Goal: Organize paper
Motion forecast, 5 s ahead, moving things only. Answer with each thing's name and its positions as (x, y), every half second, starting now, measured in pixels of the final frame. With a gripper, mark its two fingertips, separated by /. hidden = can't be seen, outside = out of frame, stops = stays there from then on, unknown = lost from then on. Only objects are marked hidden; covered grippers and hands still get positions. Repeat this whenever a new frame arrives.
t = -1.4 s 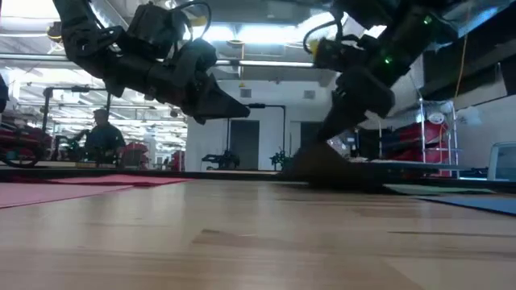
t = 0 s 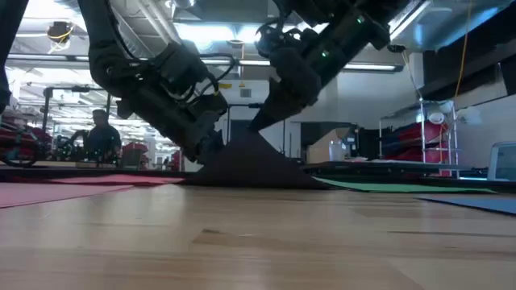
black paper sheet: (252, 168) (252, 174) (252, 181) (252, 187) (250, 188) (242, 188) (242, 188) (238, 188) (232, 187) stops
left gripper: (214, 170)/(211, 168) (220, 175)/(217, 174) (225, 180)/(222, 180) (230, 184)/(227, 184) (229, 184)/(226, 185) (232, 177)/(229, 179) (216, 177)/(213, 178) (201, 183)/(198, 184) (202, 180)/(199, 181) stops
right gripper: (248, 129)/(251, 131) (271, 146)/(274, 148) (294, 164)/(298, 165) (310, 179)/(314, 179) (300, 183)/(304, 184) (293, 188)/(298, 189) (288, 181)/(292, 183) (285, 184)/(289, 185) (282, 189)/(286, 191) (273, 188)/(277, 190) (259, 176)/(263, 179)

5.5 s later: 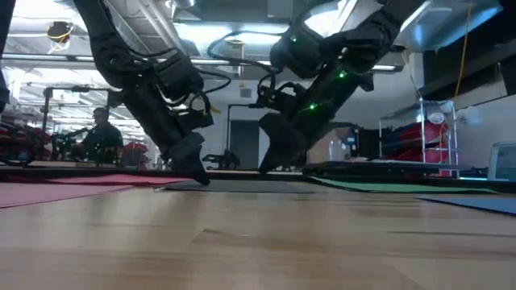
black paper sheet: (235, 186) (239, 188) (240, 188) (240, 188) (240, 188) (240, 188) (240, 194) (239, 197) (237, 200) (237, 200) (241, 208)
left gripper: (209, 184)/(206, 184) (211, 184)/(208, 185) (229, 163)/(226, 164) (231, 170)/(228, 172) (233, 177)/(230, 179) (235, 184)/(232, 186) (235, 190)/(232, 191) (233, 190)/(229, 193) (239, 180)/(235, 183) (254, 175)/(250, 178) (243, 195)/(239, 198)
right gripper: (259, 172)/(263, 173) (269, 174)/(273, 176) (273, 176)/(277, 177) (300, 169)/(304, 171) (326, 163)/(331, 164) (352, 156)/(357, 158) stops

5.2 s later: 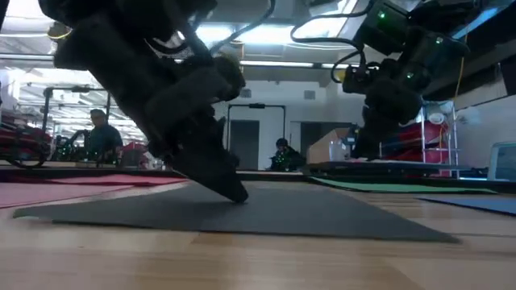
black paper sheet: (244, 213) (250, 223) (251, 228) (251, 232) (251, 236) (250, 237) (251, 240) stops
left gripper: (247, 199)/(242, 202) (256, 188)/(251, 192) (235, 193)/(229, 197) (215, 198)/(208, 202) (200, 200)/(192, 203) (192, 197)/(184, 200) (185, 197)/(178, 200) (184, 197)/(176, 200) (256, 180)/(249, 184) (331, 168)/(325, 171) (328, 167)/(322, 171)
right gripper: (352, 156)/(356, 158) (352, 156)/(357, 158) (354, 157)/(359, 158) (355, 157)/(360, 158) (357, 157)/(361, 159) (357, 158)/(362, 159) (359, 159)/(363, 160) (360, 160)/(365, 161) (360, 160)/(365, 161) (361, 160)/(366, 161) (364, 162)/(369, 163)

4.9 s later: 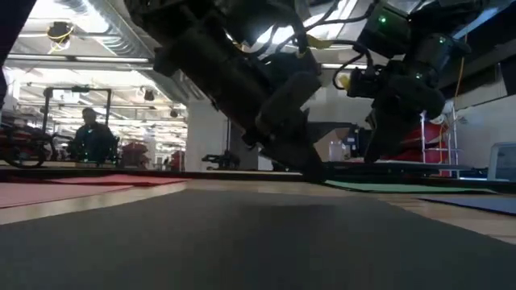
green paper sheet: (395, 187) (395, 187) (395, 187) (393, 187) (392, 187) (391, 187) (373, 184) (331, 176) (289, 168) (246, 167) (231, 168)
left gripper: (326, 180)/(320, 183) (332, 132)/(327, 136) (321, 144)/(315, 148) (320, 144)/(314, 148) (319, 145)/(313, 149) (318, 146)/(313, 150) (310, 130)/(305, 135) (290, 92)/(285, 97) (269, 53)/(266, 60) (242, 40)/(239, 48) (233, 41)/(229, 48)
right gripper: (364, 161)/(369, 163) (361, 170)/(369, 168) (360, 191)/(371, 182) (349, 190)/(364, 182) (343, 190)/(358, 184) (339, 189)/(352, 188) (330, 180)/(334, 181) (293, 156)/(296, 158) (256, 131)/(259, 134) (218, 128)/(220, 131) (200, 130)/(203, 134)

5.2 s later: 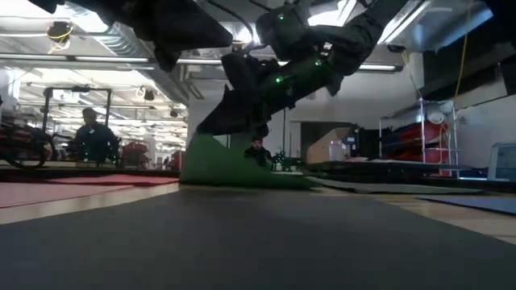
green paper sheet: (230, 168) (239, 176) (248, 184) (250, 185) (248, 186) (243, 187) (237, 187) (245, 187) stops
left gripper: (232, 38)/(229, 45) (219, 80)/(215, 85) (205, 122)/(201, 126) (202, 162)/(198, 164) (205, 176)/(201, 178) (205, 180)/(201, 181) (204, 182)/(200, 184) (216, 183)/(212, 184) (224, 178)/(220, 179) (241, 151)/(237, 153) (189, 166)/(185, 167)
right gripper: (196, 130)/(198, 133) (246, 147)/(250, 150) (297, 165)/(302, 167) (317, 181)/(322, 183) (321, 188)/(326, 190) (315, 186)/(320, 188) (308, 182)/(313, 184) (304, 181)/(308, 183) (302, 184)/(307, 186) (301, 180)/(306, 181) (298, 179)/(303, 180)

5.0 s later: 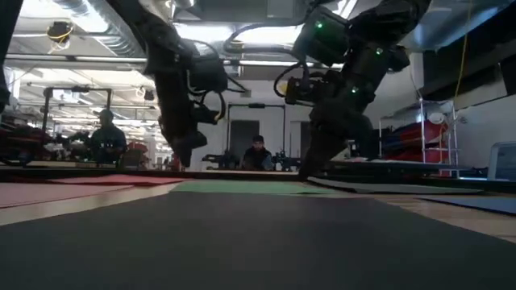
left gripper: (189, 166)/(185, 167) (189, 181)/(185, 182) (206, 174)/(202, 175) (205, 180)/(201, 181) (199, 186)/(194, 187) (197, 187)/(192, 188) (195, 187)/(190, 188) stops
right gripper: (298, 179)/(303, 180) (299, 179)/(304, 180) (299, 179)/(304, 180) (300, 179)/(305, 180) (304, 181)/(308, 183) (308, 184)/(313, 186) (313, 187)/(318, 190) (316, 185)/(321, 187) (318, 179)/(323, 181) stops

